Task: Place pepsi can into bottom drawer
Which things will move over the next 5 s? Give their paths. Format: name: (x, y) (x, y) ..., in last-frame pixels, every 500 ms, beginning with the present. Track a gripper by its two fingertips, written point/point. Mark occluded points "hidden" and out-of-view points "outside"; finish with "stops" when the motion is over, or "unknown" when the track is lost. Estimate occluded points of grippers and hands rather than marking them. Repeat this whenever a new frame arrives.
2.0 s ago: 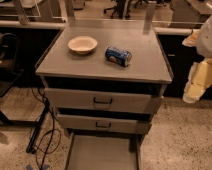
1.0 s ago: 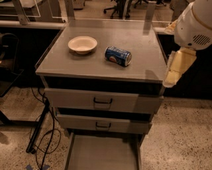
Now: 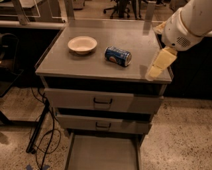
robot gripper with yellow fingers: (149, 78)/(154, 30) (138, 74)/(148, 32) (135, 73)/(145, 32) (126, 70)/(139, 33) (121, 69)/(135, 35) (117, 78)/(132, 44) (113, 75)/(127, 44) (112, 72)/(125, 42) (111, 68)/(123, 42) (112, 63)/(119, 48) (113, 61)/(118, 50)

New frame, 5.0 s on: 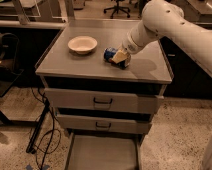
blue Pepsi can: (117, 57) (119, 57) (124, 57) (130, 58) (139, 66) (147, 79) (149, 84) (144, 96) (137, 121) (136, 120) (130, 122)
robot gripper with yellow fingers: (113, 61)/(118, 50) (115, 61)/(120, 50) (118, 61)/(125, 49) (125, 63)/(132, 49) (134, 72)/(142, 56) (141, 84)/(150, 69) (144, 88)/(153, 74) (139, 101)/(148, 87) (132, 126)/(139, 113) (131, 125)/(138, 112) (126, 127)/(133, 115)

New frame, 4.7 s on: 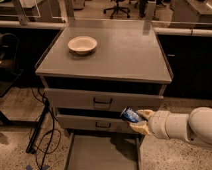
blue Pepsi can: (134, 120) (128, 124) (122, 131) (115, 140) (109, 149) (109, 149) (110, 150) (111, 151) (111, 152) (110, 153) (110, 155)
robot gripper with yellow fingers: (130, 125)/(136, 112) (124, 129)/(131, 116) (118, 136)/(124, 124) (112, 146)/(118, 133) (106, 155)/(111, 143) (106, 155)/(111, 144) (108, 155)/(113, 145) (108, 156)/(113, 146) (108, 157)/(113, 147) (108, 157)/(113, 148) (107, 159)/(112, 150)

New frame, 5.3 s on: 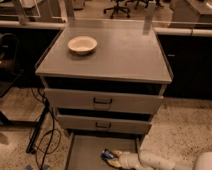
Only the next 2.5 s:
blue Pepsi can: (110, 156) (110, 157) (110, 158) (110, 159) (110, 160) (110, 161)
robot gripper with yellow fingers: (107, 161)/(112, 152) (108, 161)/(112, 153) (108, 162)/(113, 153) (108, 163)/(113, 154) (107, 164)/(112, 155) (107, 166)/(112, 155)

